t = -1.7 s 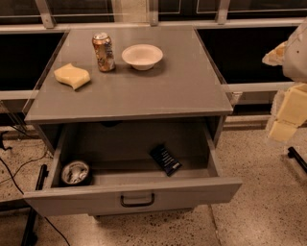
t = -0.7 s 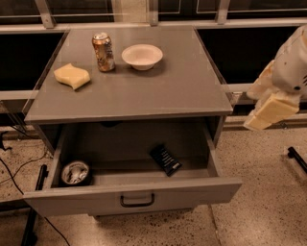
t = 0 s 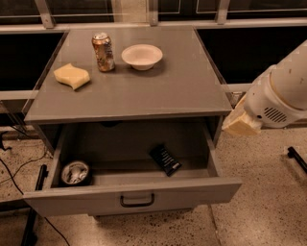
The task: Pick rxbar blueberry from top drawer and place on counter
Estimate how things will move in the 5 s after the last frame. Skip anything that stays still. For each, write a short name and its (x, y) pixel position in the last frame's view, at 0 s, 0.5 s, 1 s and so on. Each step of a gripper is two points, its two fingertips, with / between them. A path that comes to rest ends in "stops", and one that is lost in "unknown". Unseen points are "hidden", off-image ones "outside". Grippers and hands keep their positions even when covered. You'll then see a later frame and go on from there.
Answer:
robot gripper with yellow fingers: (224, 129)/(231, 117) (222, 131)/(229, 120) (213, 133)/(219, 124) (200, 135)/(205, 129) (187, 137)/(191, 133) (184, 140)/(189, 135) (177, 147)/(181, 142) (169, 151)/(174, 146) (165, 154)/(170, 149) (163, 157)/(168, 152) (159, 158)/(166, 153)

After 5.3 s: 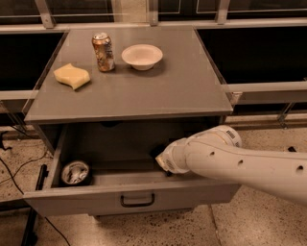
robot gripper with yellow fingers: (157, 159)/(165, 153) (149, 166)/(168, 148) (140, 177)/(174, 142) (140, 174)/(174, 141) (141, 171)/(174, 141) (145, 168)/(172, 142) (148, 169)/(173, 143) (151, 168)/(173, 145) (152, 169)/(174, 147) (153, 171)/(174, 149) (152, 172)/(173, 150)

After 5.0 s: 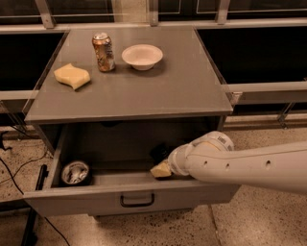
dark blue rxbar blueberry bar: (166, 160) (166, 160) (166, 160) (163, 159) (164, 158) (163, 157) (162, 154) (158, 147) (157, 148) (157, 155) (159, 156)
robot gripper with yellow fingers: (152, 172)/(173, 150) (151, 171)/(172, 150) (150, 170)/(170, 150) (156, 164)/(165, 156) (158, 163)/(164, 157) (157, 162)/(164, 156) (154, 160)/(161, 154) (153, 152)/(159, 146) (153, 151)/(159, 145) (155, 153)/(158, 148) (157, 152)/(160, 148)

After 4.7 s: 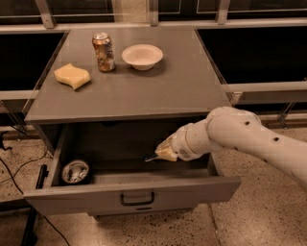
dark blue rxbar blueberry bar: (157, 157) (159, 156) (162, 154) (164, 149) (168, 137) (171, 124) (175, 105) (174, 89) (162, 88) (161, 91) (160, 93)
robot gripper with yellow fingers: (156, 153)/(158, 149) (158, 151)/(160, 147) (161, 150)/(163, 146) (163, 144)/(165, 140) (166, 130)/(169, 126) (170, 116)/(172, 112) (172, 95)/(175, 91) (169, 81)/(171, 77) (154, 85)/(157, 80) (153, 92)/(156, 86) (152, 99)/(155, 93)

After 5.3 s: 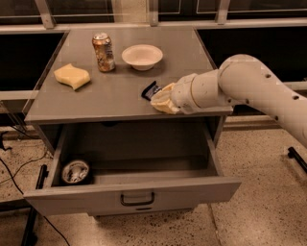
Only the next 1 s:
robot gripper with yellow fingers: (152, 103)/(154, 98) (147, 108)/(155, 88) (143, 113)/(156, 79)

